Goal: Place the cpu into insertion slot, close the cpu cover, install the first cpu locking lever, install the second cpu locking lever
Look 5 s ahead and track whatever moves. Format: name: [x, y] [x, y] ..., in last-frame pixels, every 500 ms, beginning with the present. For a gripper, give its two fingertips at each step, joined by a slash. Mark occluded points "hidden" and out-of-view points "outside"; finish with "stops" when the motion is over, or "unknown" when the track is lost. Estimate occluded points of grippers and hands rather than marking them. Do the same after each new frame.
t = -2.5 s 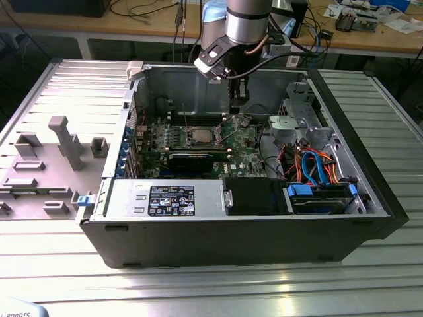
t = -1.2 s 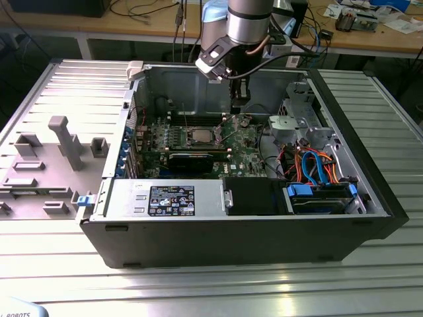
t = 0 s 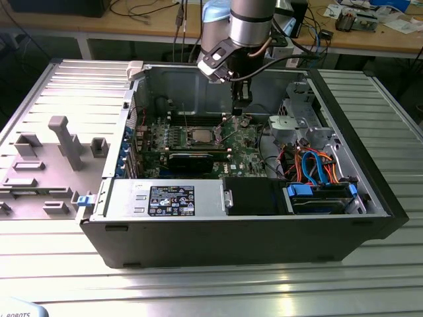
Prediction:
gripper: [237, 115]/[237, 115] [243, 117]/[243, 117] [245, 121]/[245, 121] [243, 125]/[243, 124] [240, 125]/[240, 125] stops

